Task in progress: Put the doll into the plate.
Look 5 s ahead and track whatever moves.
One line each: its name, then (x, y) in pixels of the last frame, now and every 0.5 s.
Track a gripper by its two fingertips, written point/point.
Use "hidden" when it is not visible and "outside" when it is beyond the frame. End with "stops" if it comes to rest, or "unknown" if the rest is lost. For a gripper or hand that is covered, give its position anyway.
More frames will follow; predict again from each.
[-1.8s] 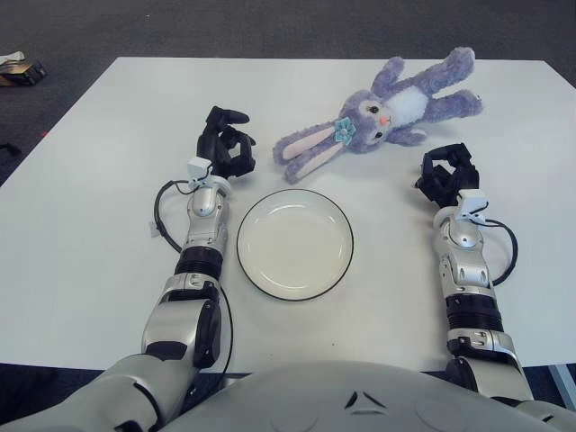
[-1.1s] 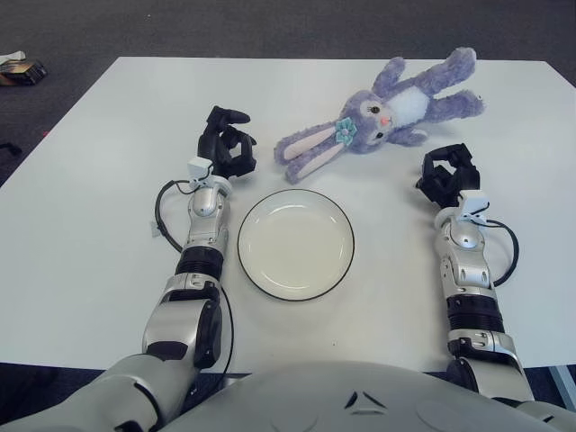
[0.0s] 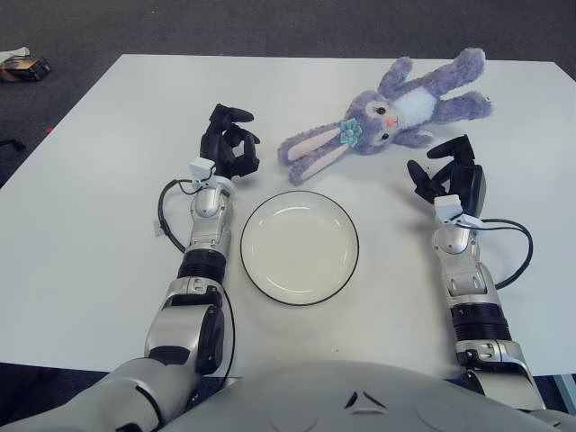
right gripper: (410, 161)/(428, 155) (405, 164)/(425, 142) (399, 167)/(423, 129) (391, 168)/(416, 115) (387, 159)/(412, 99) (386, 153)/(409, 92) (385, 147)/(407, 87) (385, 139)/(405, 80) (382, 138)/(402, 80) (382, 137)/(399, 79) (387, 138)/(397, 77)

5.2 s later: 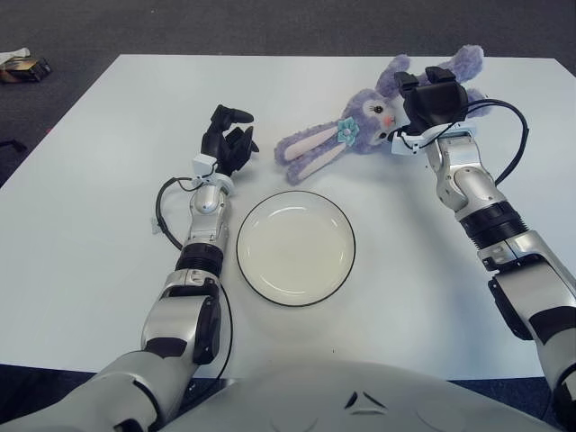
right gripper: (389, 137)/(396, 76) (391, 137)/(396, 73) (382, 136)/(387, 65) (379, 137)/(374, 63) (365, 141)/(356, 72) (354, 147)/(343, 82) (355, 153)/(342, 95) (354, 154)/(341, 97) (354, 156)/(339, 98) (358, 158)/(346, 101) (360, 155)/(349, 103)

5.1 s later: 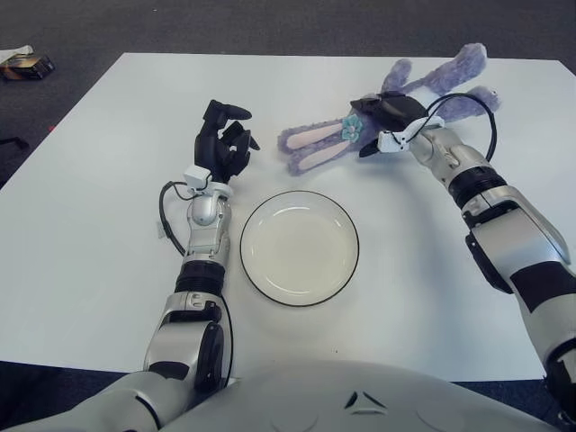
purple plush rabbit doll: (396, 112) (405, 114) (413, 117) (417, 120) (419, 121) (419, 121) (410, 120) (404, 120) (397, 120) (381, 117) (364, 113)
left gripper: (249, 131)/(259, 149) (249, 131)/(260, 149) (249, 131)/(260, 149) (248, 131)/(259, 149) (248, 132)/(258, 150) (248, 132)/(258, 150) (248, 134)/(256, 152) (258, 139)/(261, 136) (272, 148)/(269, 121) (288, 170)/(285, 120) (304, 193)/(300, 120)
right gripper: (360, 155)/(350, 104) (363, 152)/(360, 106) (367, 148)/(371, 109) (371, 146)/(375, 110) (374, 145)/(377, 110) (374, 143)/(376, 110) (368, 142)/(367, 111) (362, 142)/(360, 112) (355, 142)/(353, 112) (339, 139)/(337, 110) (323, 137)/(320, 108)

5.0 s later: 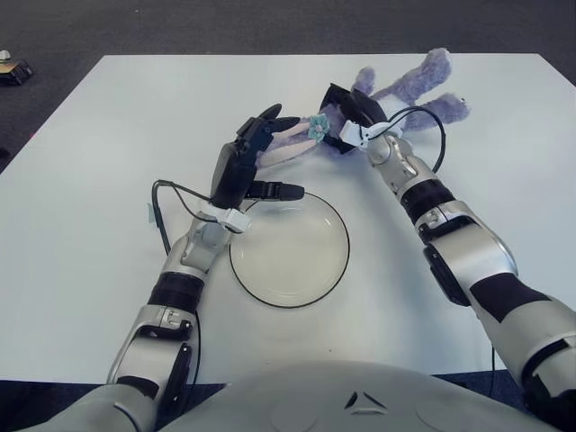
purple plush rabbit doll: (364, 113) (357, 113) (347, 113) (344, 116) (340, 119) (337, 122) (335, 123) (332, 125) (328, 126) (325, 127) (323, 127)
left gripper: (304, 193)/(300, 120) (305, 195)/(301, 119) (297, 181)/(282, 111) (291, 179)/(270, 112) (284, 177)/(258, 113) (279, 176)/(249, 114) (280, 178)/(250, 115) (279, 179)/(250, 116) (279, 180)/(254, 121) (279, 180)/(260, 133) (278, 181)/(261, 142)
right gripper: (323, 137)/(320, 108) (317, 137)/(314, 109) (310, 137)/(306, 109) (307, 141)/(303, 113) (304, 145)/(300, 117) (302, 149)/(297, 122) (300, 153)/(294, 126) (296, 156)/(289, 130) (293, 159)/(285, 132) stops

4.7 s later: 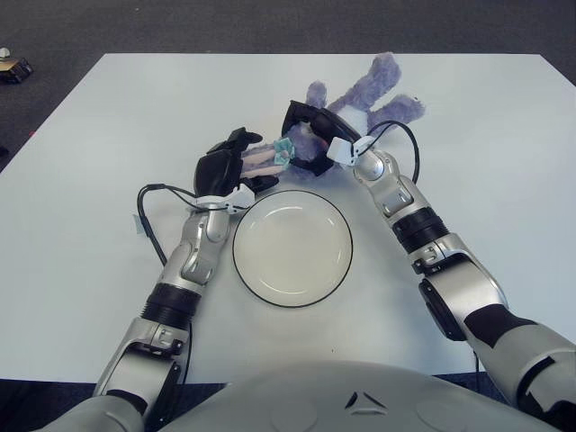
purple plush rabbit doll: (324, 127) (323, 127) (322, 128) (322, 128) (323, 130) (327, 139) (332, 147) (336, 147) stops
left gripper: (279, 180)/(263, 139) (278, 182)/(260, 145) (274, 180)/(257, 145) (272, 181)/(257, 145) (271, 181)/(257, 145) (271, 182)/(260, 149) (272, 182)/(262, 153) stops
right gripper: (290, 160)/(282, 134) (288, 160)/(281, 132) (285, 158)/(280, 131) (283, 156)/(281, 128) (280, 150)/(283, 120) (293, 136)/(298, 107) (314, 126)/(321, 95) (330, 126)/(340, 93) (347, 125)/(352, 94) (364, 123)/(364, 96) (367, 142)/(358, 103)

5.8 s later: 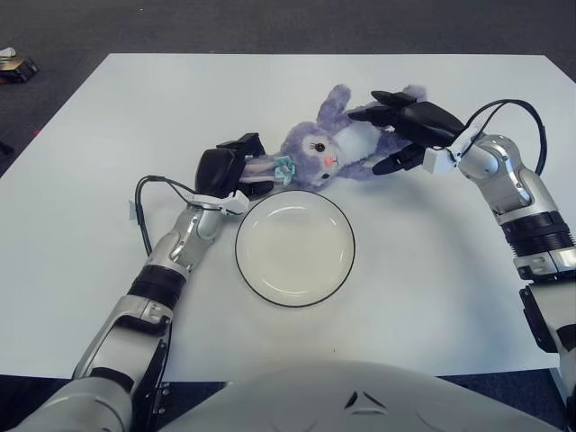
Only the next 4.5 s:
right gripper: (373, 171)/(347, 114) (368, 173)/(346, 117) (362, 166)/(341, 114) (354, 154)/(338, 105) (353, 148)/(340, 96) (352, 143)/(341, 89) (348, 146)/(338, 91) (349, 152)/(337, 102) (346, 154)/(336, 105) (348, 155)/(336, 108)

